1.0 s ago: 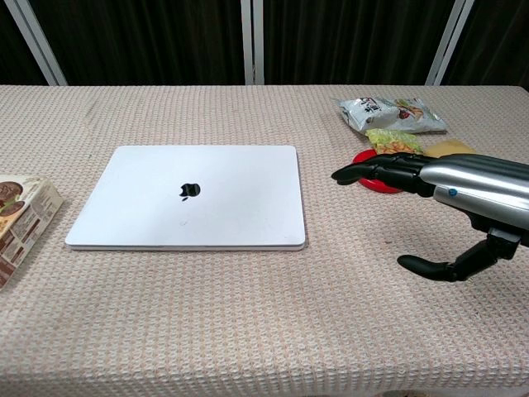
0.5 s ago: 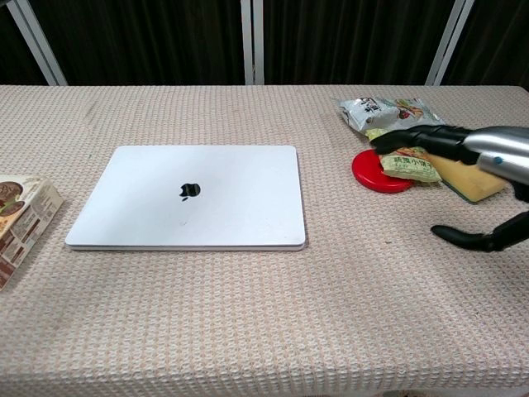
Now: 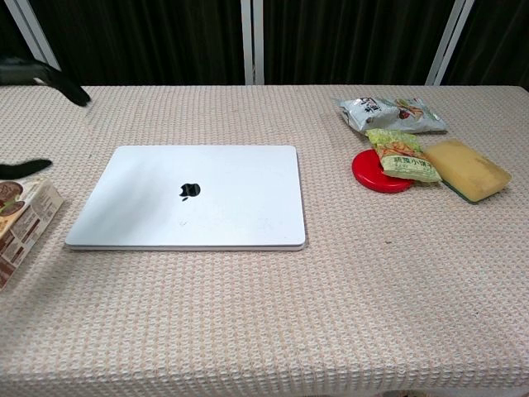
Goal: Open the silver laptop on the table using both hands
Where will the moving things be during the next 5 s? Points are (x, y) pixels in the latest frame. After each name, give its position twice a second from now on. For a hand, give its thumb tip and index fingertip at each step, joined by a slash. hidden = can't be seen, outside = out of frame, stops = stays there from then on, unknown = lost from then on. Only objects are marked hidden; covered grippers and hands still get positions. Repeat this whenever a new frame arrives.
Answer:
silver laptop: (196, 198) (196, 198) (197, 197) (198, 190) (200, 176) (202, 161) (203, 154) (204, 158) (207, 147) (209, 125) (211, 111)
left robot hand: (51, 162)/(88, 104) (162, 259)/(212, 203) (177, 248)/(218, 195) (179, 232)/(216, 183) (180, 196)/(210, 154) (187, 160)/(212, 117) (189, 144)/(212, 100) (187, 137)/(210, 94) (192, 101)/(215, 59) (203, 55)/(223, 20) (202, 23)/(220, 0)
right robot hand: outside outside outside outside (498, 136)/(458, 73) (419, 207)/(368, 148) (360, 220)/(308, 165) (313, 223)/(265, 177) (296, 234)/(250, 192) (289, 232)/(245, 192) (288, 230)/(243, 190)

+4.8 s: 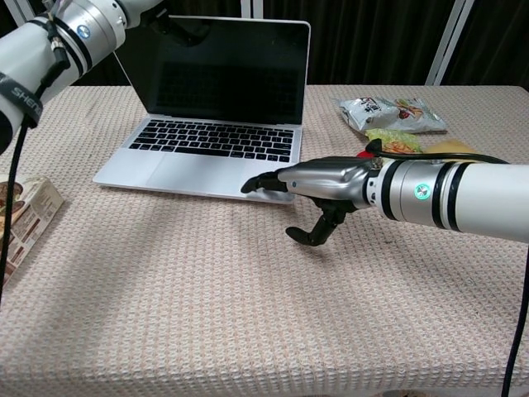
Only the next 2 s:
silver laptop: (211, 113) (212, 107) stops
left robot hand: (207, 29)/(225, 0) (193, 14)/(212, 0) (176, 3)/(198, 0) (155, 7)/(182, 0) outside
right robot hand: (286, 231)/(241, 191) (290, 228)/(246, 189) (299, 222)/(254, 178) (322, 208)/(271, 141) outside

